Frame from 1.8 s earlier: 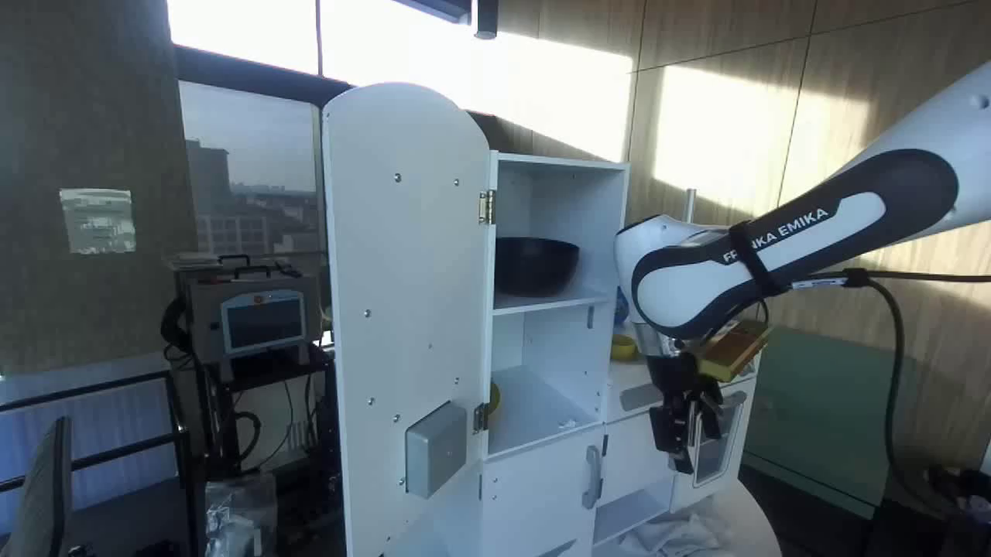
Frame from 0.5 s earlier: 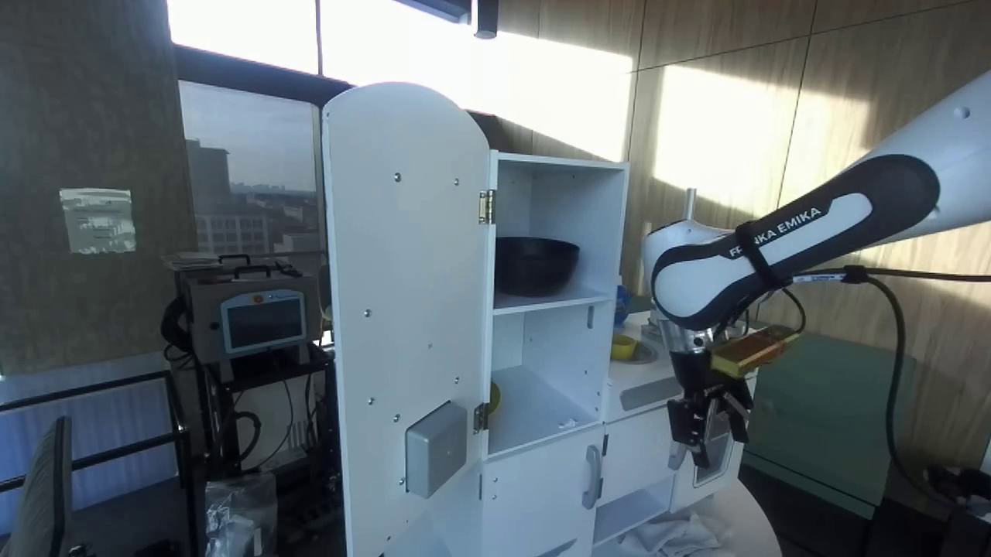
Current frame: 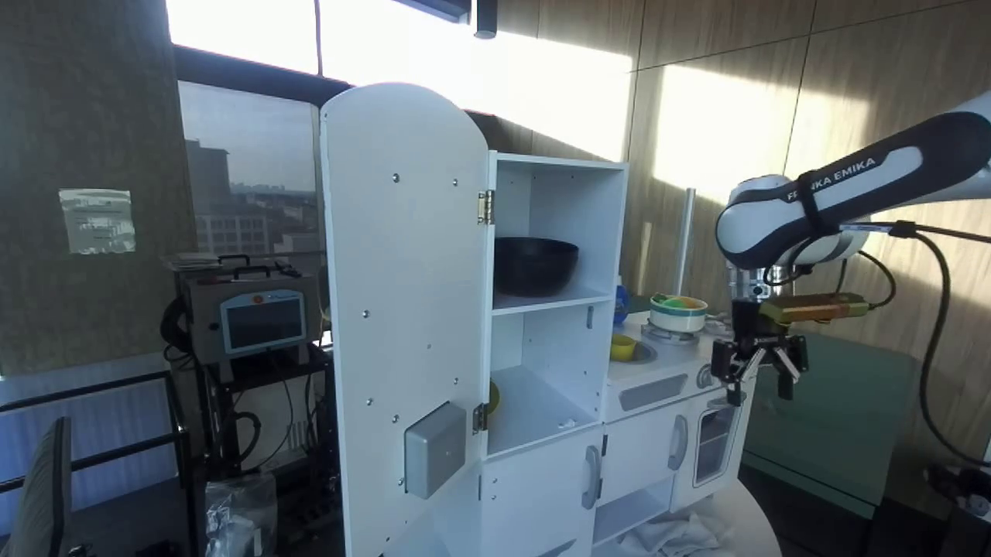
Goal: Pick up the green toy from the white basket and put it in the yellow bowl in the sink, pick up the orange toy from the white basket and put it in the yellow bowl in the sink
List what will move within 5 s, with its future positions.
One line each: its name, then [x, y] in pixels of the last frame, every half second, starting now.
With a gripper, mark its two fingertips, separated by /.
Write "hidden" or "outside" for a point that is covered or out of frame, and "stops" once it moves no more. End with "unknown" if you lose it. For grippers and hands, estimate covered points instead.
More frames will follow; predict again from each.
gripper: [783, 399]/[736, 405] [752, 305]/[704, 300] [701, 275]/[657, 268] [688, 292]/[648, 287] [686, 299]/[646, 295] [710, 295]/[670, 291] [705, 290]/[666, 287] [697, 297]/[659, 294] [698, 304]/[659, 301] [696, 309]/[671, 307] [688, 311]/[680, 310]

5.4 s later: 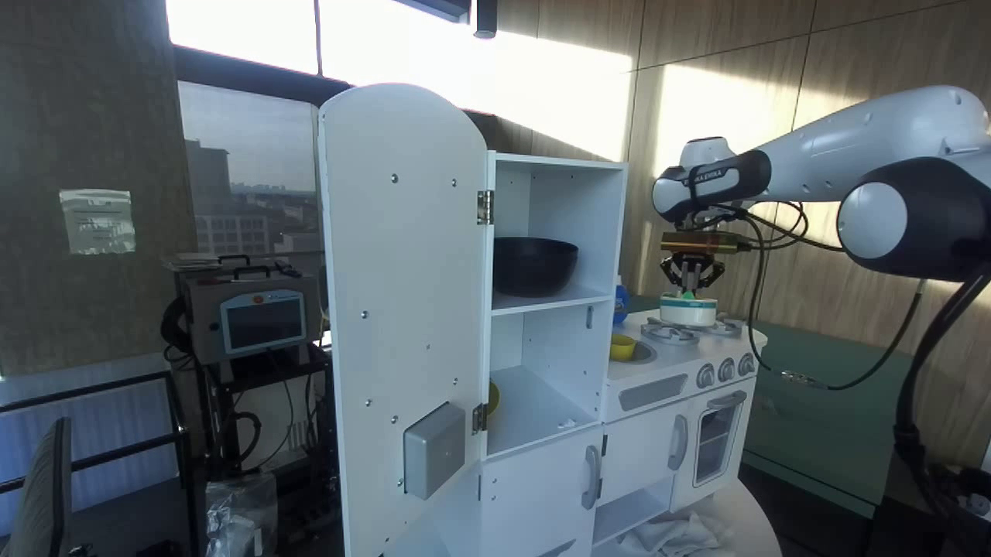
green toy: [686, 302] [677, 303] [666, 301] [679, 303] [678, 303] [675, 305] [674, 306] [672, 308] [673, 308] [677, 306] [687, 296]
white basket with teal rim: [687, 311] [678, 312] [667, 309] [680, 310] [680, 311] [677, 313] [675, 315] [674, 317] [674, 317] [677, 317] [684, 316]
gripper: [693, 301]/[687, 300] [690, 299]/[683, 298] [667, 302]/[661, 301] [685, 301]/[679, 301] [685, 302]/[678, 301] [684, 306]/[661, 303] [695, 303]/[654, 298] [690, 304]/[660, 300] [679, 305]/[672, 304] [684, 299]/[680, 299] [694, 285]/[690, 284]

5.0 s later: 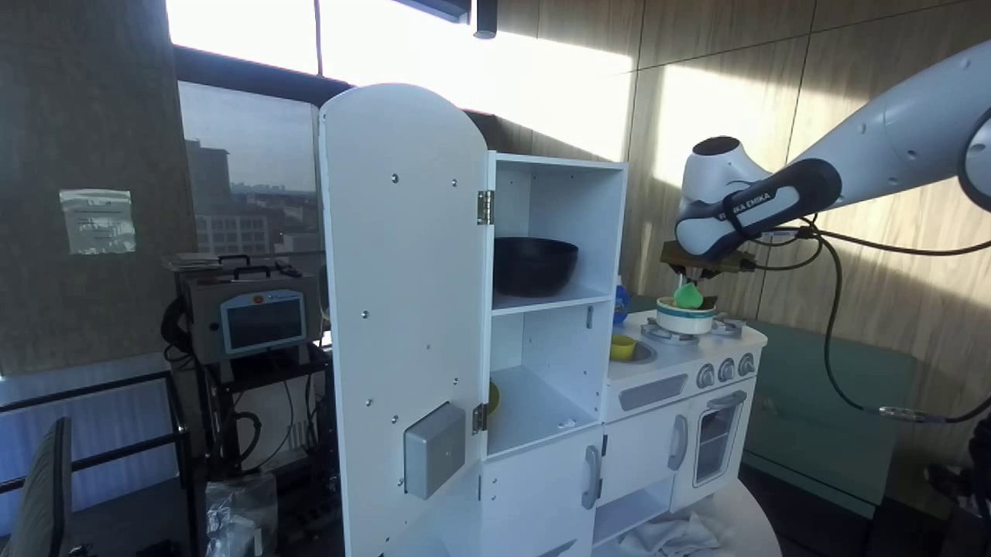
green toy: [687, 296] [686, 291] [681, 288] [667, 277] [633, 279] [616, 298] [616, 326] [617, 332] [619, 340] stops
gripper: [694, 285]/[690, 284] [692, 281]/[688, 280] [688, 277]/[684, 276] [680, 265]/[676, 264] [636, 264]/[632, 262] [611, 292]/[607, 290] [617, 316]/[612, 314] [632, 319]/[607, 311] [678, 308]/[639, 295] [708, 286]/[671, 271] [697, 291]/[662, 277]

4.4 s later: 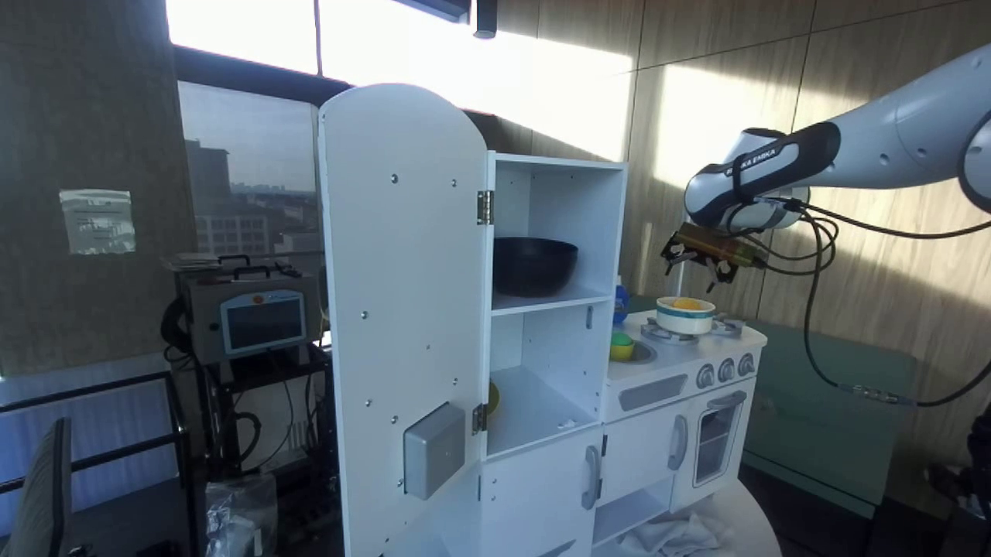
orange toy: [686, 306] [686, 306] [686, 306] [684, 306] [681, 305] [679, 300] [677, 278] [655, 278] [638, 295] [623, 316] [622, 320]
gripper: [707, 290]/[669, 275] [699, 288]/[664, 273] [696, 304]/[661, 291] [698, 310]/[663, 298] [688, 312]/[673, 306] [687, 300]/[680, 298] [685, 277]/[678, 274] [665, 274]/[657, 272] [641, 291]/[633, 289] [628, 313]/[620, 311] [634, 319]/[614, 315]

